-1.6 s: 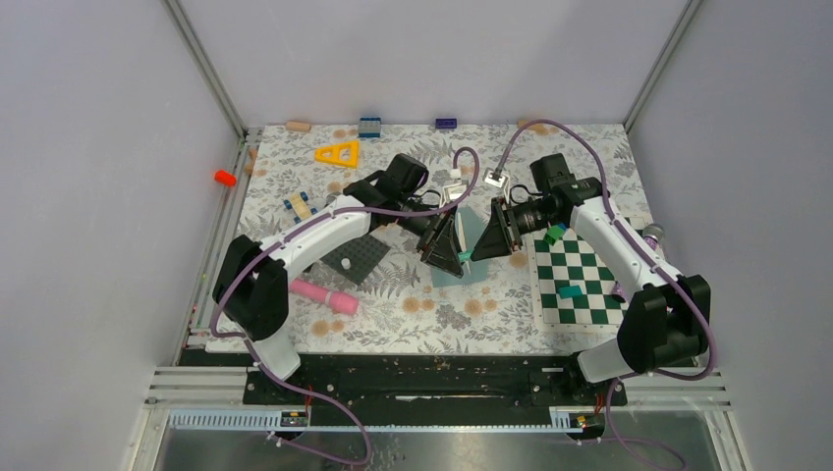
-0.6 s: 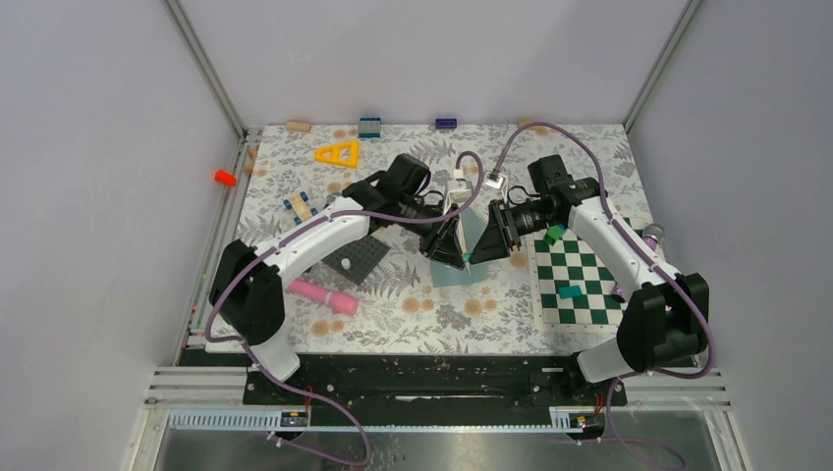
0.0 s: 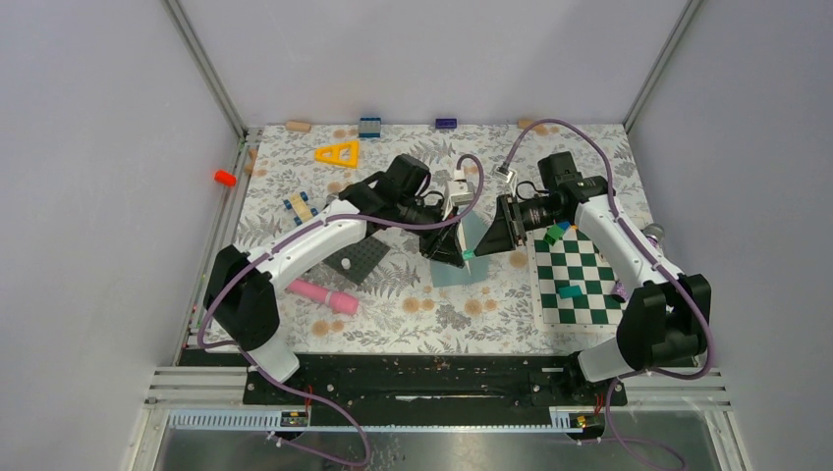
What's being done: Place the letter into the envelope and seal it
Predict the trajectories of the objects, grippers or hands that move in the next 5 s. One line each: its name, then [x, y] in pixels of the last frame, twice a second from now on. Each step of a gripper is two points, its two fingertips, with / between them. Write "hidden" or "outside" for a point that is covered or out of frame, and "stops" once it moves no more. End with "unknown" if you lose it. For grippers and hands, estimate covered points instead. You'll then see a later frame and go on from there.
green and white glue stick: [469, 254] [469, 254] [470, 254] [473, 260] [470, 255] [466, 249] [474, 271] stops
robot's left gripper: [464, 259]/[465, 264] [464, 258]/[465, 263] [464, 258]/[465, 263] [468, 268]/[468, 273] [460, 260]/[462, 265] [461, 253]/[463, 258] [467, 277]/[467, 281] [468, 280]/[468, 283] [468, 282]/[468, 286] [465, 283]/[465, 287] [460, 270]/[461, 276]
robot's right gripper: [475, 252]/[477, 249] [475, 251]/[476, 249] [476, 250]/[477, 249] [479, 260]/[480, 256] [472, 253]/[474, 252] [475, 259]/[480, 251] [494, 302]/[492, 261] [487, 284]/[486, 259] [484, 282]/[483, 270] [481, 281]/[481, 273] [476, 267]/[475, 261]

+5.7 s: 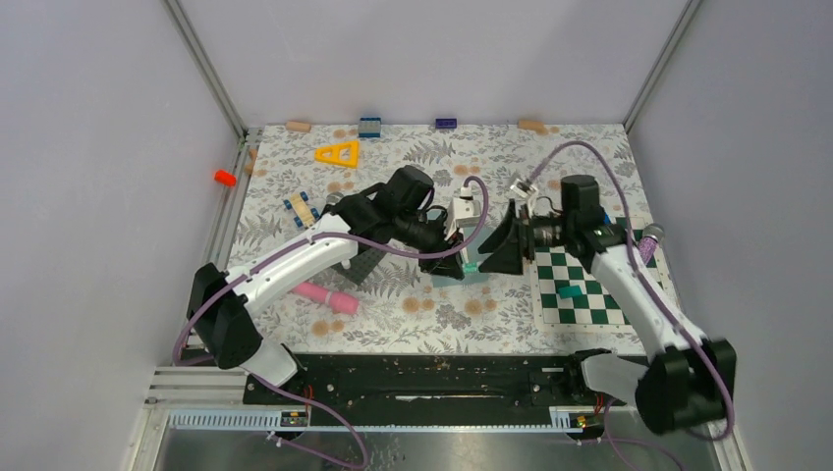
green and white glue stick: [471, 268] [475, 284] [476, 281] [477, 282] [478, 284] [475, 276] [469, 255] [473, 267] [476, 274] stops
robot's left gripper: [464, 271]/[465, 277] [469, 288]/[469, 292] [470, 287]/[469, 290] [470, 287]/[470, 290] [470, 288]/[470, 291] [466, 280]/[466, 285] [462, 258]/[463, 264] [466, 271]/[467, 276] [469, 280]/[468, 285] stops
robot's right gripper: [478, 267]/[478, 250] [490, 291]/[488, 255] [489, 290]/[488, 270] [488, 293]/[486, 273] [486, 288]/[485, 279] [483, 280]/[483, 273] [474, 252]/[474, 248] [489, 290]/[487, 260] [480, 296]/[477, 269] [475, 284]/[474, 274] [473, 284]/[472, 276]

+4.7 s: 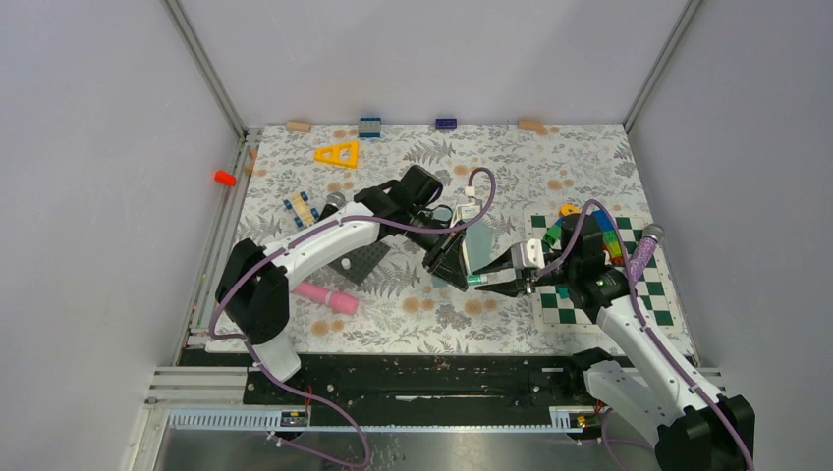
green and white glue stick: [476, 280] [476, 280] [471, 262] [471, 238] [461, 238] [458, 233] [459, 234] [459, 234] [458, 231] [457, 229] [455, 236]
robot's left gripper: [468, 284]/[468, 288] [468, 279]/[467, 291] [424, 214]/[438, 225] [427, 226]/[428, 226] [427, 233]/[429, 232] [427, 231]/[430, 230] [427, 233]/[429, 232] [433, 233]/[438, 231] stops
robot's right gripper: [474, 287]/[473, 274] [473, 286]/[472, 277] [478, 263]/[479, 255] [474, 231]/[478, 228] [466, 238]/[471, 235] [459, 229]/[464, 227] [459, 233]/[464, 230] [459, 234]/[464, 231] [458, 232]/[464, 229] [456, 228]/[462, 225] [456, 236]/[461, 233]

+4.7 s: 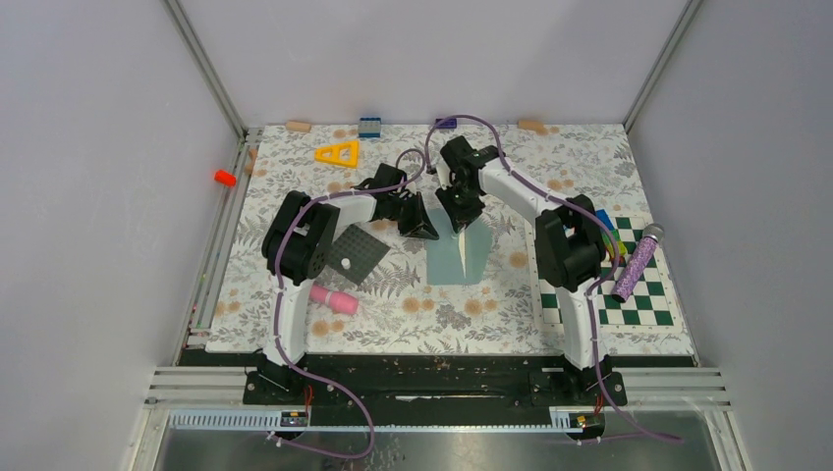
teal envelope: [458, 246] [444, 256] stops
green and white glue stick: [457, 232] [453, 239] [453, 239] [453, 239] [451, 240] [449, 241] [447, 242] [446, 243] [445, 244] [444, 245] [435, 248]
robot's right gripper: [457, 232]/[463, 228] [453, 241]/[459, 238] [454, 241]/[459, 238] [462, 237]/[467, 233] [442, 244]/[447, 240] [443, 245]/[448, 242] [447, 243]/[452, 239] [448, 243]/[453, 240] [454, 238]/[459, 234] [449, 244]/[454, 241] [437, 248]/[442, 246]

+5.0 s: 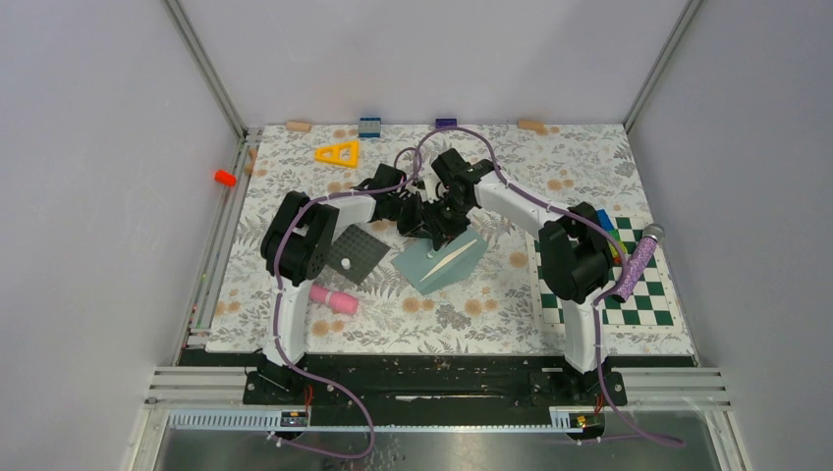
green and white glue stick: [435, 248] [436, 250] [433, 256] [431, 260] [436, 255] [446, 248] [451, 246] [448, 250] [439, 253] [459, 230] [454, 232]
robot's left gripper: [437, 237]/[438, 237] [437, 237]/[438, 237] [437, 237]/[438, 237] [437, 237]/[437, 237] [437, 237]/[437, 237] [437, 237]/[437, 237] [436, 237]/[437, 236] [436, 237]/[437, 236] [436, 237]/[437, 236] [441, 228]/[453, 221] [445, 192]/[453, 184]
robot's right gripper: [437, 249]/[442, 246] [440, 251]/[445, 248] [434, 258]/[439, 255] [435, 261]/[440, 258] [441, 257]/[445, 253] [451, 248]/[456, 245] [459, 248]/[464, 245] [451, 255]/[456, 251] [441, 255]/[446, 252] [470, 225]/[474, 223] [464, 233]/[467, 231]

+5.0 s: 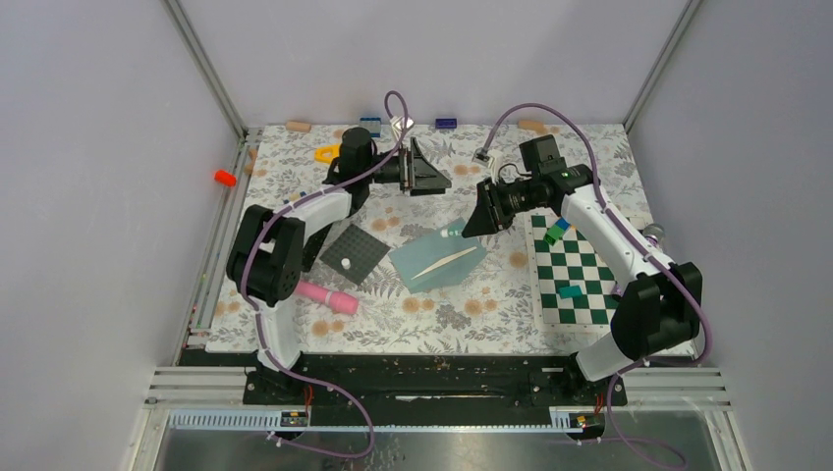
green and white glue stick: [453, 233] [449, 237] [453, 237] [456, 240] [455, 244] [454, 250] [455, 251] [456, 251] [456, 251] hidden hidden
robot's left gripper: [446, 190]/[452, 184] [448, 192]/[447, 192] [439, 203]/[450, 221] [449, 231]/[456, 254] [453, 239]/[458, 256] [455, 245]/[457, 254] [458, 244]/[461, 257] [459, 248]/[460, 253] [455, 246]/[456, 250] [402, 229]/[405, 233] [367, 235]/[371, 239]
robot's right gripper: [463, 234]/[466, 232] [462, 237]/[463, 235] [465, 238]/[466, 235] [464, 242]/[464, 240] [461, 245]/[462, 242] [460, 249]/[460, 247] [459, 250]/[460, 248] [459, 251]/[460, 249] [459, 250]/[462, 244] [468, 230]/[485, 221] [469, 228]/[486, 218]

